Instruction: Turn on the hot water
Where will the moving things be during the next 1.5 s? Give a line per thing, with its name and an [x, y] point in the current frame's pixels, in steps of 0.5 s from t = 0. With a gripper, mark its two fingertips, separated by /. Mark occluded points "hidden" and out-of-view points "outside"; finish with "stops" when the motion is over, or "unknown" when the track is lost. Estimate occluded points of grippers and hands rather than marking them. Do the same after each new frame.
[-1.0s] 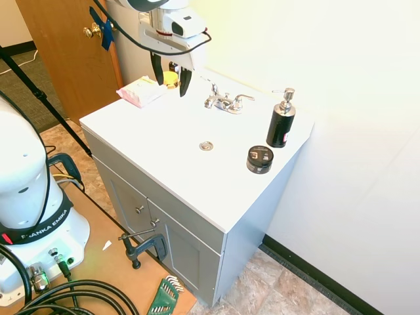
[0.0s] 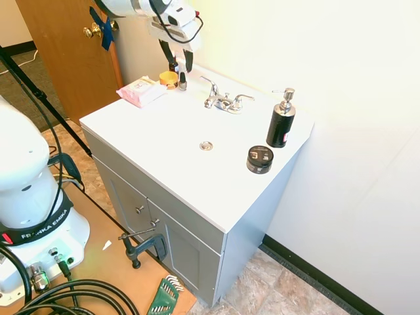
gripper: [189, 69]/[173, 61] [202, 67]/[187, 60] [206, 79]/[192, 72] [207, 87]/[193, 79]

